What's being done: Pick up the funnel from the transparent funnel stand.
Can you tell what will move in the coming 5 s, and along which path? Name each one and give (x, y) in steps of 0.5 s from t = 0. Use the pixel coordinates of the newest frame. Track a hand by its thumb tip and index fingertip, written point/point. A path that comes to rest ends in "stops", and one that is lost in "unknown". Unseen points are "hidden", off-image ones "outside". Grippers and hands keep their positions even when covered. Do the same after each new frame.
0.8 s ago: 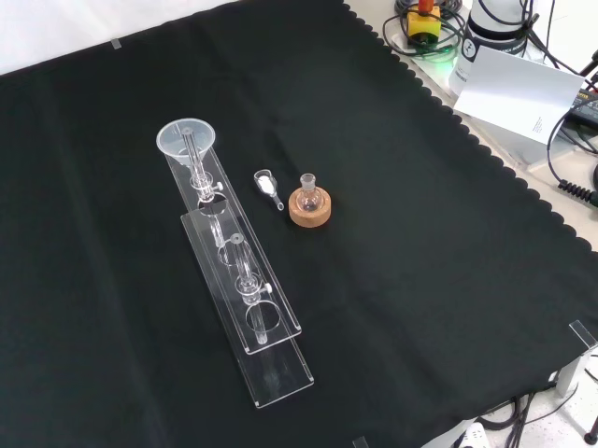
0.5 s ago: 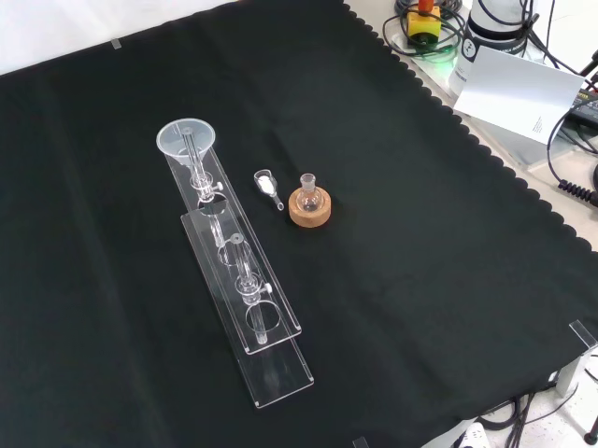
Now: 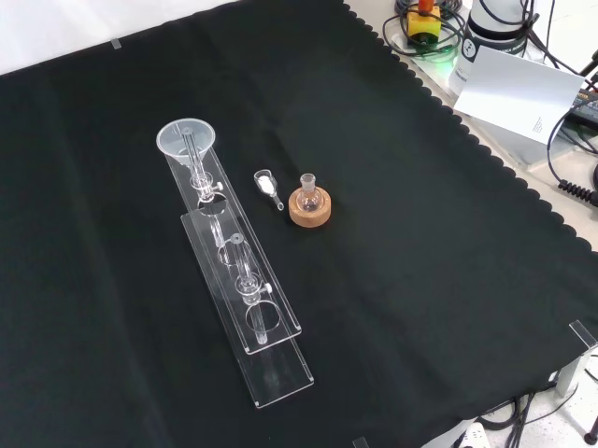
white five-fingered robot hand: outside outside outside outside (226, 7)/(133, 0) (230, 44)/(136, 40) (239, 76)/(143, 77) (247, 96)/(150, 100) (241, 107)/(146, 111) (235, 119)/(142, 124) (234, 131)/(140, 135)

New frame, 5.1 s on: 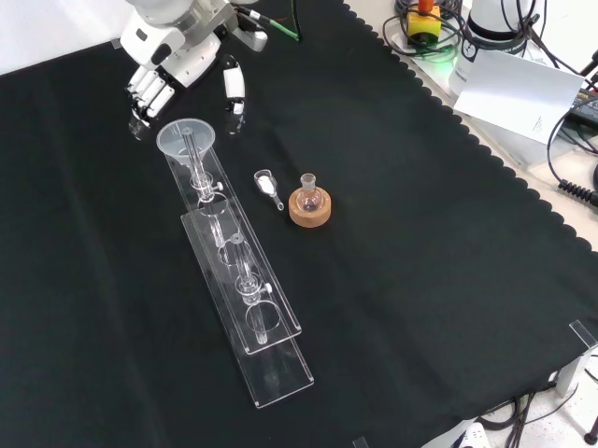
translucent plastic funnel: (187, 147) (187, 147) (187, 147) (187, 147) (187, 147) (187, 146) (189, 145) (190, 141) (188, 126) (186, 84) (198, 52)
white five-fingered robot hand: (233, 133)/(139, 138) (232, 139)/(139, 146) (230, 142)/(137, 148) (236, 152)/(142, 158) (230, 150)/(138, 158) (230, 153)/(139, 160) (228, 149)/(142, 156) (226, 144)/(143, 148) (224, 131)/(139, 130) (225, 93)/(136, 86) (237, 63)/(148, 51)

